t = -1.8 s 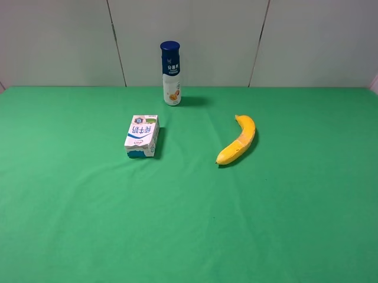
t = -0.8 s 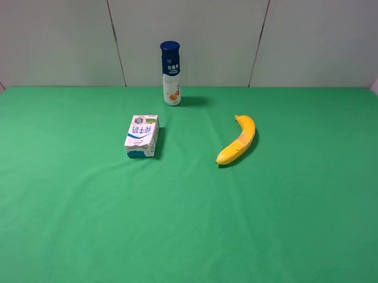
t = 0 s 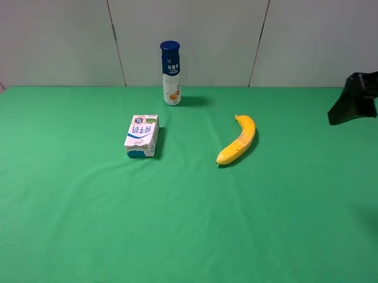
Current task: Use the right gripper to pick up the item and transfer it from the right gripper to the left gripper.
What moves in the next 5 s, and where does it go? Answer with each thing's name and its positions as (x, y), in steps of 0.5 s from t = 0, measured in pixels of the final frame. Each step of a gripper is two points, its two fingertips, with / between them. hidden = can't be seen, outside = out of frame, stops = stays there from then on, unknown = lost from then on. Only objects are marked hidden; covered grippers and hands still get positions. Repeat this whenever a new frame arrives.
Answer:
yellow banana: (241, 141) (241, 141) (241, 141) (241, 142) (242, 142) (242, 143) (241, 142) (237, 141) (242, 131) (243, 124) (225, 136)
right gripper: (331, 122)/(377, 119) (269, 119)/(320, 118) (235, 128)/(279, 128) (225, 144)/(267, 146) (222, 152)/(263, 156) (223, 154)/(260, 158) (229, 159)/(251, 162) (231, 160)/(247, 162) (242, 151)/(260, 151) (252, 145)/(271, 141) (242, 158)/(259, 149)

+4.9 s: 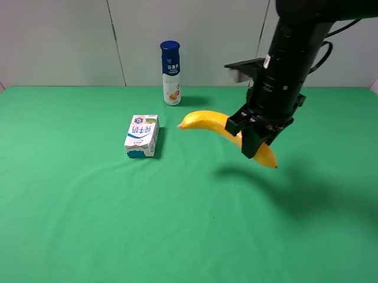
yellow banana: (230, 133) (196, 152) (169, 176) (169, 175) (167, 164) (163, 154) (159, 150) (158, 148) (157, 147) (156, 143) (157, 142)
right gripper: (247, 155)/(264, 146) (218, 177)/(233, 166) (190, 208)/(206, 192) (190, 208)/(206, 191) (193, 200)/(208, 183) (192, 192)/(207, 175) (188, 189)/(204, 172) (188, 187)/(204, 170) (188, 186)/(203, 170) (186, 183)/(203, 168) (190, 176)/(209, 167)
left gripper: outside outside outside outside (44, 139)/(21, 159) (82, 118)/(56, 144) (108, 115)/(88, 148) (131, 110)/(116, 149) (152, 115)/(140, 149) (148, 123)/(140, 143) (148, 123)/(140, 143)

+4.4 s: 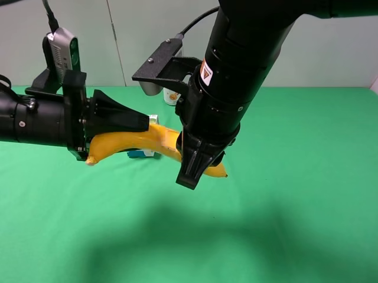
yellow banana: (155, 143) (157, 142) (158, 141) (159, 141) (159, 141) (159, 141) (159, 141) (153, 130) (144, 115) (136, 100) (112, 100)
right gripper: (185, 185)/(201, 169) (189, 178)/(207, 168) (192, 171)/(213, 167) (232, 165)/(255, 161) (297, 159)/(322, 153) (347, 207)/(366, 211) (373, 244)/(377, 251) outside outside outside outside
left gripper: (148, 123)/(140, 143) (148, 123)/(140, 143) (148, 124)/(140, 142) (148, 124)/(141, 142) (148, 124)/(141, 142) (148, 124)/(141, 142) (148, 124)/(141, 142) (142, 113)/(135, 131) (133, 100)/(127, 117) (125, 86)/(119, 102) (104, 88)/(97, 100)

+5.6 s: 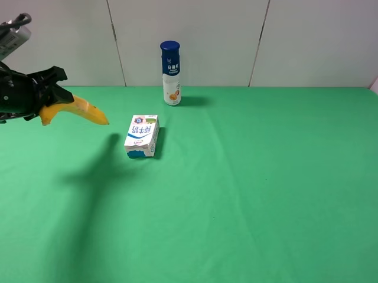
yellow banana: (73, 107) (66, 109) (65, 111) (44, 138) (62, 142) stops
left gripper: (73, 98)/(60, 104) (66, 100)/(53, 106) (71, 99)/(50, 108) (81, 94)/(42, 113) (81, 94)/(41, 113) (72, 85)/(35, 105) (50, 74)/(18, 96) (29, 63)/(1, 86) outside outside outside

